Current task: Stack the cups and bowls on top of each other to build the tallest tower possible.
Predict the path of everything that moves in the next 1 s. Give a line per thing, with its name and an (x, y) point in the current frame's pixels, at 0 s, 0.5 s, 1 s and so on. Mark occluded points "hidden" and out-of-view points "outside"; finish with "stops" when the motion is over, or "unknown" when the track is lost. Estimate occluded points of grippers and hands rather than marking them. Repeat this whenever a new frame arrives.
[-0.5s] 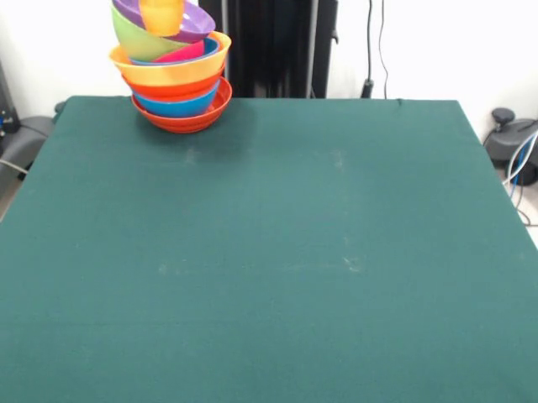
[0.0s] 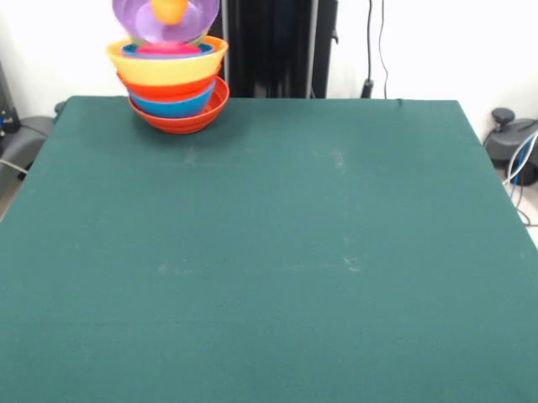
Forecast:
purple bowl: (166, 16) (154, 3) (161, 15)

